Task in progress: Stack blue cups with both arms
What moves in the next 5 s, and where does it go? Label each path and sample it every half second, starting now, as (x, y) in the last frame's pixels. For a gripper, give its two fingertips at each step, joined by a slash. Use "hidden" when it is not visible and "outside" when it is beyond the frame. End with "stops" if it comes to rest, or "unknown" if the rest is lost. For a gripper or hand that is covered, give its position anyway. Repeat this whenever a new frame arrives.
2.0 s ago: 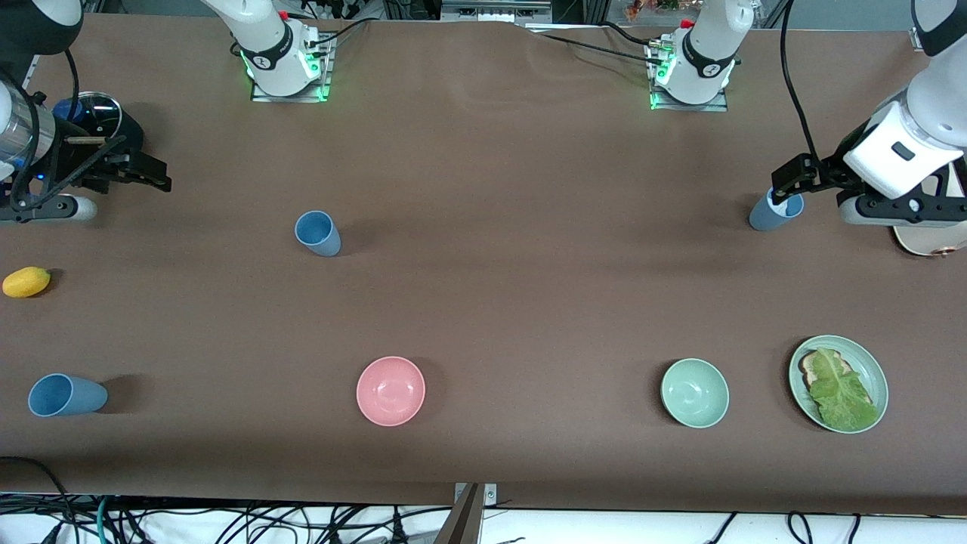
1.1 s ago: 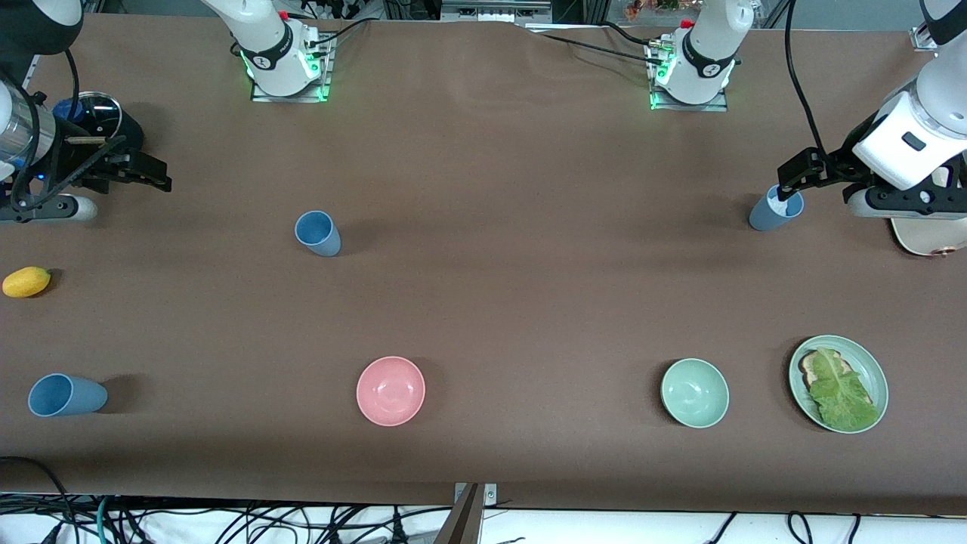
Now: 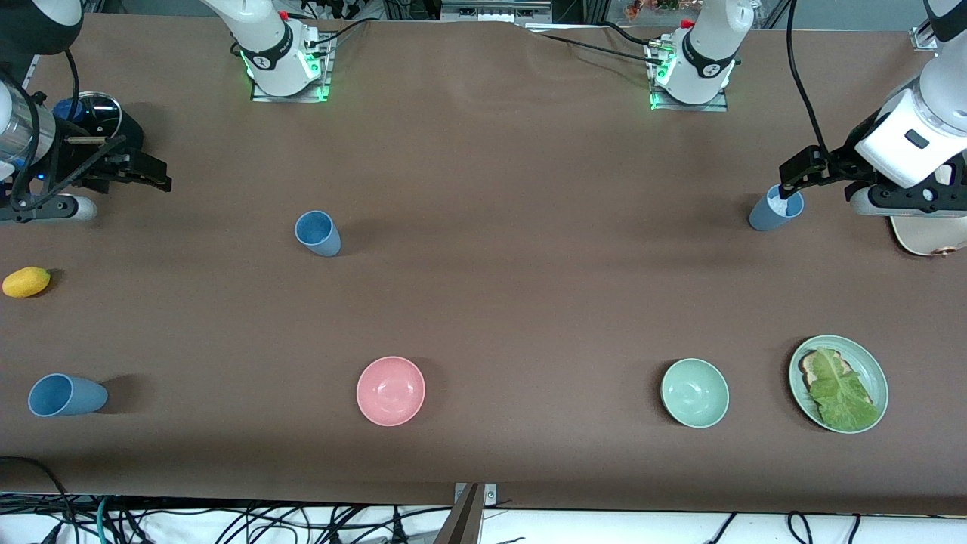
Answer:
robot's left gripper: (783, 192)/(844, 195) (783, 190)/(843, 193) (781, 189)/(841, 191) (787, 191)/(847, 192) (808, 193)/(865, 193) (823, 186)/(873, 192) (809, 197)/(852, 204) (799, 196)/(838, 201) (789, 198)/(821, 205) (791, 206)/(798, 207) (803, 224)/(803, 224)

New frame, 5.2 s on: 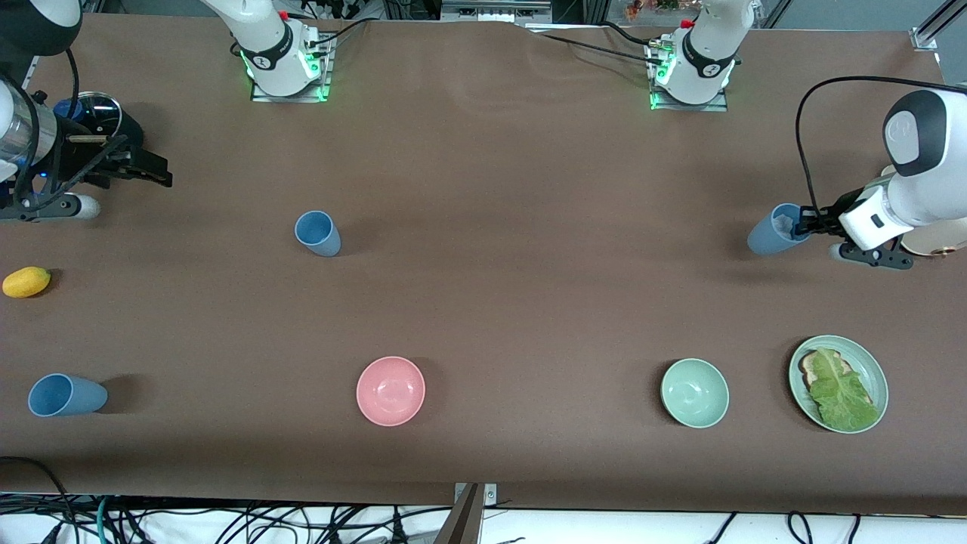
blue cup with white contents: (777, 228) (677, 227) (568, 218) (522, 228) (515, 234) stops
robot's left gripper: (799, 230)/(800, 230) (698, 226)/(699, 226) (575, 215)/(576, 215) (543, 230)/(543, 230) (531, 234)/(536, 235) (554, 230)/(590, 234) (648, 242)/(698, 246) (746, 244)/(803, 247) (809, 214)/(871, 216) (789, 204)/(851, 209) (780, 201)/(842, 207)
robot's right gripper: (112, 183)/(168, 181) (112, 183)/(168, 181) (110, 183)/(166, 182) (110, 183)/(166, 182) (103, 184)/(158, 184) (98, 188)/(152, 189) (145, 198)/(199, 194) (195, 244)/(245, 238) (248, 272)/(291, 265) (258, 257)/(299, 250) (265, 240)/(305, 233)

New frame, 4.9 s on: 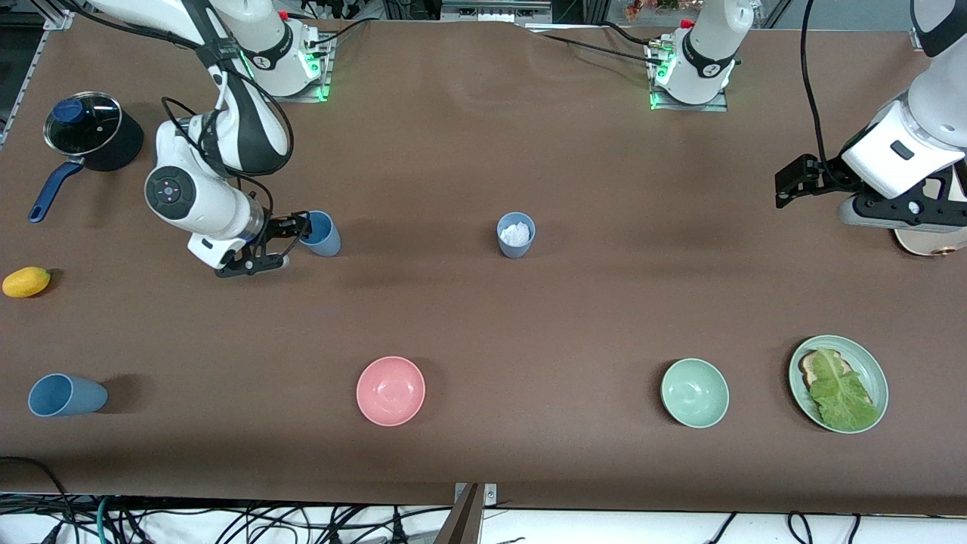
empty blue cup: (317, 233) (317, 233) (327, 231) (327, 239) (384, 232) (449, 224) (513, 215) (517, 218) (517, 222) stops
robot's right gripper: (264, 241)/(304, 234) (274, 238)/(308, 231) (307, 232)/(309, 232) (304, 241)/(306, 241) (374, 226)/(376, 226) (477, 204)/(479, 205) (496, 202)/(498, 203) (499, 205)/(501, 206) (498, 210)/(499, 210) (482, 211)/(503, 218) (341, 212)/(387, 223)

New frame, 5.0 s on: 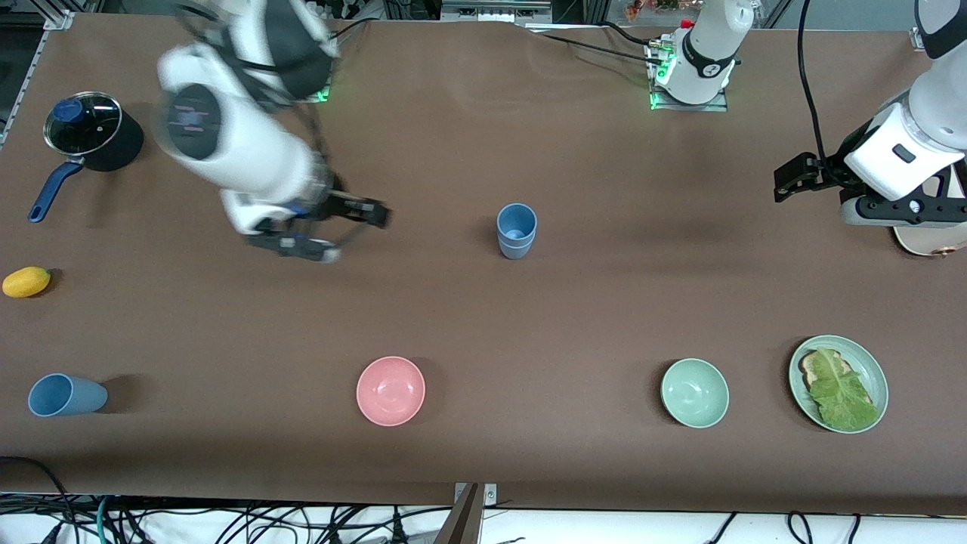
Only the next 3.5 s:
robot's right gripper: (332, 211)/(379, 222) (177, 184)/(228, 186) (143, 187)/(198, 188) (137, 185)/(193, 186) stops

